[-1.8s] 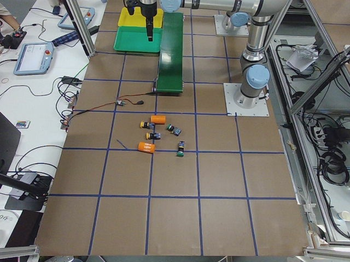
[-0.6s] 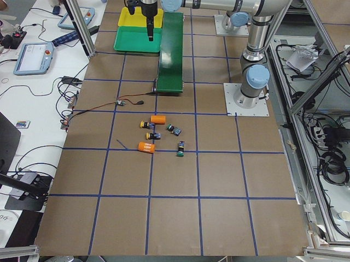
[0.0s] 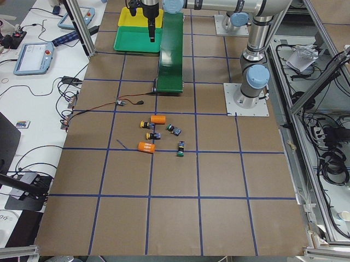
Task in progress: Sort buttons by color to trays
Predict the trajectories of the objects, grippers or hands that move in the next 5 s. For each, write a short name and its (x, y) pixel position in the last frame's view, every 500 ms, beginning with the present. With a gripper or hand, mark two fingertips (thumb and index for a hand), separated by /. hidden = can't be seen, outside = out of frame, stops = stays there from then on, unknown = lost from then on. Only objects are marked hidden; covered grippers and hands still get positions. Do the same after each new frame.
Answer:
orange cylinder: (158, 119) (158, 119) (158, 119) (158, 119) (158, 119) (158, 119) (157, 118) (154, 114) (153, 106) (161, 90) (169, 73)
robot's left gripper: (153, 42)/(153, 31) (153, 42)/(153, 32) (153, 42)/(153, 32) (150, 49)/(151, 38) (148, 79)/(150, 67) (157, 115)/(159, 102) (163, 123)/(165, 112) (163, 122)/(164, 116) (154, 107)/(157, 101) (155, 79)/(161, 75) (165, 72)/(173, 72)

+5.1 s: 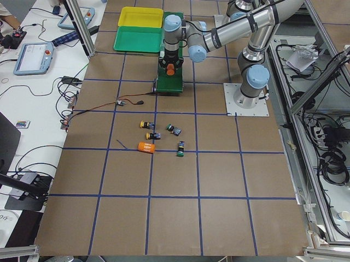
orange cylinder: (171, 69) (171, 70) (171, 70) (171, 67) (170, 65) (170, 63) (170, 62) hidden hidden hidden hidden
yellow push button: (147, 125) (147, 125) (147, 125) (147, 125) (147, 125) (147, 123) (147, 122) (152, 109) (160, 90) (167, 72) hidden
human hand: (20, 29)/(18, 33) (20, 29)/(18, 33) (20, 29)/(18, 33) (20, 29)/(18, 33) (20, 29)/(18, 32) (17, 24)/(17, 26) (15, 20)/(16, 21) (16, 21)/(16, 22) (18, 25)/(17, 27) (20, 29)/(18, 32) (20, 29)/(18, 33)
robot's left gripper: (167, 72)/(174, 72) (165, 72)/(178, 72) (156, 78)/(169, 75) (156, 107)/(165, 98) (148, 124)/(153, 112) (147, 130)/(151, 119) (147, 126)/(149, 122) (143, 107)/(146, 104) (149, 77)/(153, 76) (165, 70)/(169, 70) (166, 67)/(176, 67)

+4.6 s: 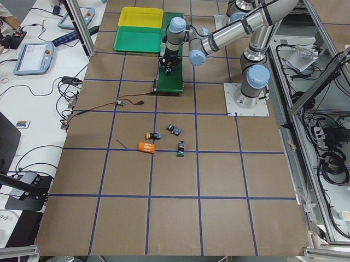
yellow push button: (168, 69) hidden hidden hidden hidden (170, 60) (170, 58) hidden hidden hidden hidden
green push button: (174, 130) (174, 130) (174, 130) (174, 130) (174, 130) (174, 130) (174, 126) (173, 107) (172, 88) (172, 72) (172, 71)
robot's left gripper: (166, 70)/(170, 70) (165, 67)/(176, 67) (160, 82)/(172, 78) (164, 113)/(173, 104) (170, 131)/(176, 119) (172, 136)/(177, 124) (173, 132)/(175, 127) (158, 108)/(162, 104) (160, 79)/(166, 78) (168, 73)/(175, 73) (161, 73)/(174, 73)

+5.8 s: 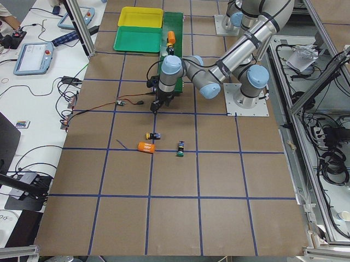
orange cylinder: (171, 38) (171, 36) (172, 34) (172, 32) (172, 31) (172, 30) hidden hidden hidden (172, 23) (172, 22)
yellow push button: (170, 49) (170, 47) (170, 45) (171, 44) hidden hidden hidden hidden hidden (156, 20) (155, 20)
green push button: hidden hidden hidden (172, 62) (172, 61) (172, 60) hidden hidden hidden (173, 51) (173, 50)
yellow push button: (153, 136) (154, 135) (154, 134) (155, 127) (156, 103) (156, 86) hidden hidden hidden (170, 67) (170, 66)
robot's left gripper: (155, 116)/(166, 107) (152, 137)/(158, 125) (154, 141)/(158, 130) (156, 136)/(157, 132) (151, 110)/(153, 106) (159, 82)/(163, 80) (168, 73)/(173, 72) (163, 73)/(176, 71) (162, 101)/(173, 94) (166, 126)/(176, 116) (169, 138)/(184, 133)
robot's right gripper: outside outside (176, 6)/(188, 4) (173, 19)/(186, 17) (170, 29)/(182, 27) (166, 34)/(178, 33) (167, 39)/(179, 38) (169, 40)/(178, 39) (170, 40)/(174, 39) (160, 30)/(165, 30) (148, 16)/(152, 16)

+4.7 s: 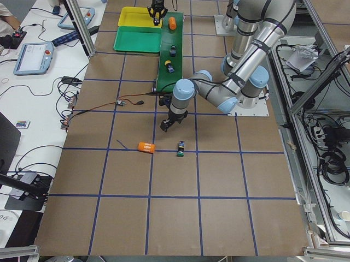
orange cylinder: (172, 23) (172, 22) (172, 20) (172, 19) (173, 18) (173, 17) (173, 16) (173, 15) hidden hidden hidden
yellow push button: (156, 20) (154, 20) (151, 21) stops
green push button: (173, 51) (173, 49) (173, 48) (173, 46) (173, 44) hidden hidden hidden (173, 39) (174, 37) (174, 36)
yellow push button: (170, 67) (170, 65) (170, 63) (170, 61) (170, 60) hidden hidden hidden (170, 53) (170, 51) (170, 50)
green push button: (180, 149) (180, 149) (180, 149) (177, 141) (170, 126) (168, 108) (168, 90) (168, 74) hidden hidden (169, 69)
robot's left gripper: (166, 131)/(179, 124) (171, 140)/(186, 136) (172, 146)/(185, 142) (176, 146)/(183, 144) (166, 125)/(172, 124) (159, 86)/(164, 87) (166, 71)/(172, 72) (162, 72)/(174, 73) (157, 102)/(170, 97) (147, 132)/(158, 122) (142, 150)/(150, 137)
robot's right gripper: (155, 24)/(159, 24) (146, 15)/(150, 15) (147, 16)/(151, 16) (146, 15)/(155, 14) (153, 6)/(165, 4) (168, 7)/(179, 5) (171, 16)/(183, 14) (170, 25)/(182, 23) (167, 34)/(179, 32) (168, 36)/(179, 34) (169, 38)/(181, 36)

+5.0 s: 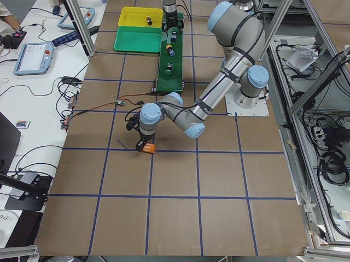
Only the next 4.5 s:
green push button: (174, 36) (170, 33) (165, 31) (158, 33) (151, 35) (148, 35) stops
yellow push button: (170, 50) (170, 48) (171, 47) hidden hidden hidden hidden hidden (171, 38) (171, 37)
green push button: (169, 69) (169, 68) (169, 67) hidden hidden hidden hidden hidden (170, 55) (170, 54)
orange cylinder with white print: (146, 147) (149, 143) (153, 133) (159, 108) (165, 84) (169, 72) (170, 70) (171, 68) (171, 66) (171, 64)
robot's left gripper: (141, 150)/(150, 137) (145, 152)/(150, 145) (148, 132)/(154, 127) (156, 95)/(163, 93) (162, 78)/(170, 78) (163, 73)/(174, 72) (158, 65)/(172, 65) (154, 50)/(168, 50) (151, 45)/(163, 39) (155, 47)/(160, 37)
robot's right gripper: (169, 38)/(181, 36) (171, 39)/(177, 38) (162, 31)/(167, 31) (148, 30)/(153, 30) (144, 30)/(152, 30) (150, 19)/(162, 19) (162, 16)/(174, 13) (167, 22)/(179, 19) (167, 29)/(178, 26) (167, 34)/(179, 31)

